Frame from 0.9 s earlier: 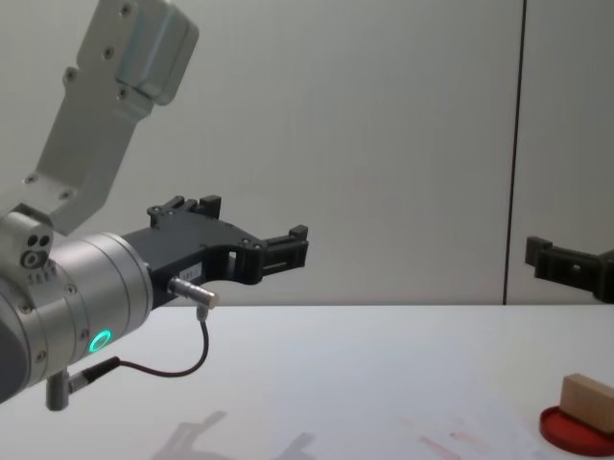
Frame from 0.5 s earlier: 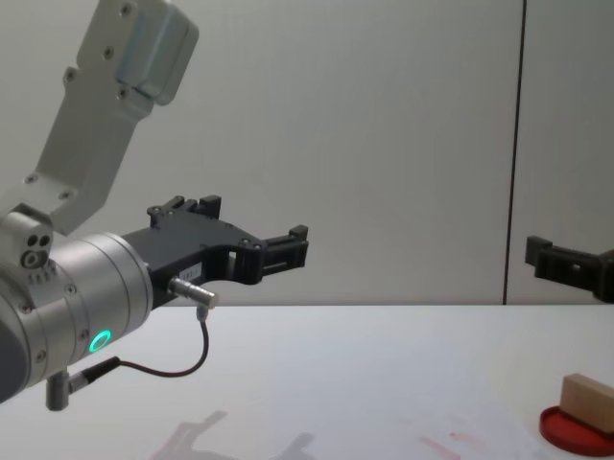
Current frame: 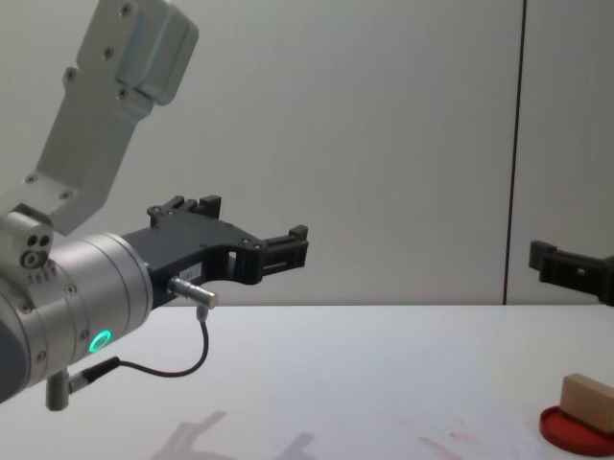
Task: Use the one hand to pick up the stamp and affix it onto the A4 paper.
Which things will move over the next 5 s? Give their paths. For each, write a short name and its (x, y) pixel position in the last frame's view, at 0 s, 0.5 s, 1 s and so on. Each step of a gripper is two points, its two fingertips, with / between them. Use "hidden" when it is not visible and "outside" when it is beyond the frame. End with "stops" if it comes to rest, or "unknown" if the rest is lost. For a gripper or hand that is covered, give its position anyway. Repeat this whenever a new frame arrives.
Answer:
wooden block stamp: (592, 403) (592, 403) (592, 403) (592, 403) (592, 403) (586, 392) (525, 362) (469, 378) (450, 419) (447, 439) (448, 441)
right gripper: (536, 254)/(612, 237) (560, 298)/(612, 277) (580, 350)/(612, 327) (576, 379)/(612, 357) (580, 397)/(612, 381) (583, 388)/(605, 379) (526, 358)/(548, 349) (470, 373)/(492, 364) (448, 414)/(470, 403) (444, 435)/(466, 424) (446, 439)/(468, 427)

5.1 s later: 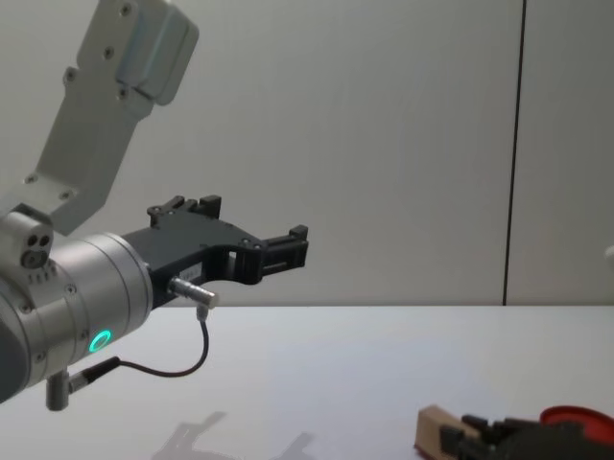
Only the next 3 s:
wooden block stamp: (448, 441) (504, 365) (560, 335) (586, 352) (586, 379) (590, 396) (590, 396)
right gripper: (446, 439)/(468, 427) (504, 361)/(526, 352) (561, 330)/(584, 322) (586, 348)/(608, 341) (585, 375)/(606, 367) (579, 388)/(612, 376) (564, 382)/(612, 363)

